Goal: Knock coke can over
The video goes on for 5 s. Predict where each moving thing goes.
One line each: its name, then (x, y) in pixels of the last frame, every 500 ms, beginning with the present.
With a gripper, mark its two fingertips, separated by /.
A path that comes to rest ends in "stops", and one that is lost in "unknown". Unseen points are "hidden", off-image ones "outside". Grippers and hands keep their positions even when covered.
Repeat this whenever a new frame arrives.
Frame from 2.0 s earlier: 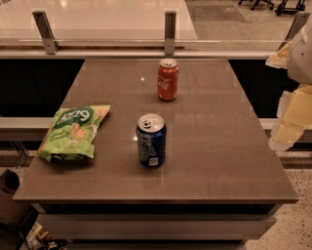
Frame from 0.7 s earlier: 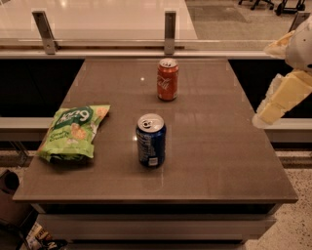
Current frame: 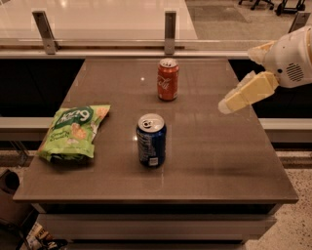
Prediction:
robot gripper: (222, 108)/(250, 53) (197, 94)/(232, 49) (185, 89)/(223, 48) (176, 89)/(216, 50) (168, 91)/(210, 55) (163, 92)/(205, 58) (157, 90)/(198, 59) (152, 88)/(192, 59) (148, 86)/(184, 61) (148, 83)/(176, 63) (150, 79)/(167, 66)

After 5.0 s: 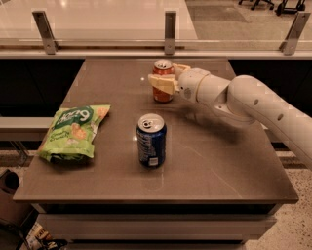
red coke can: (163, 81) (162, 81) (163, 79) (177, 64) (176, 62) (177, 59) (178, 55) (177, 50) (178, 44) (179, 40) (179, 39)
robot gripper: (150, 79)/(167, 66) (150, 78)/(165, 66) (151, 75)/(167, 63) (165, 60)/(181, 48) (165, 59)/(181, 46) (166, 57)/(181, 42) (167, 55)/(182, 37) (165, 51)/(181, 31) (166, 49)/(180, 25) (166, 49)/(179, 21) (166, 49)/(177, 20)

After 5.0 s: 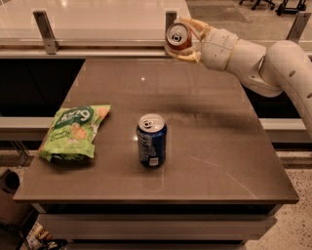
red coke can: (179, 39) (179, 38) (180, 37) (182, 36) (183, 36) (183, 36) (185, 34) (185, 33) (184, 29) (183, 26) (182, 25)
robot gripper: (166, 49)/(177, 20) (166, 49)/(176, 20) (167, 49)/(177, 19) (170, 49)/(179, 18) (171, 49)/(179, 18) (172, 50)/(178, 19) (174, 49)/(179, 19) (175, 48)/(178, 19) (176, 43)/(175, 19) (178, 40)/(172, 21) (177, 40)/(171, 21)

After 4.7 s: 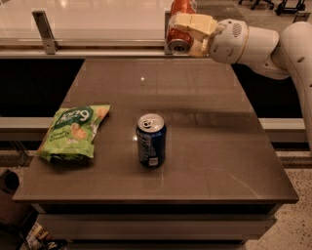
red coke can: (182, 25) (181, 25) (180, 23) (179, 24) (176, 31) (173, 37) (172, 40) (170, 43) (168, 46) (166, 48) (165, 49)
robot gripper: (177, 40)/(171, 21) (177, 40)/(170, 21) (176, 37)/(169, 22) (175, 36)/(166, 26) (172, 42)/(163, 38) (169, 48)/(160, 49) (167, 51)/(157, 54) (166, 52)/(156, 57) (166, 53)/(153, 61) (165, 54)/(151, 63) (164, 54)/(150, 64)

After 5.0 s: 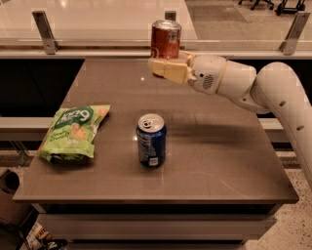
red coke can: (165, 49) (170, 56) (175, 63) (172, 66) (170, 69) (165, 79) (160, 88) (158, 87) (156, 84) (158, 85) (158, 85)
robot gripper: (164, 54)/(150, 64) (169, 59)/(156, 72) (175, 64)/(163, 80) (172, 67)/(161, 82) (170, 70)/(158, 84) (165, 79)/(154, 94) (160, 88)/(150, 104) (159, 87)/(148, 102) (156, 84)/(146, 98) (158, 85)/(148, 97) (159, 85)/(149, 97)

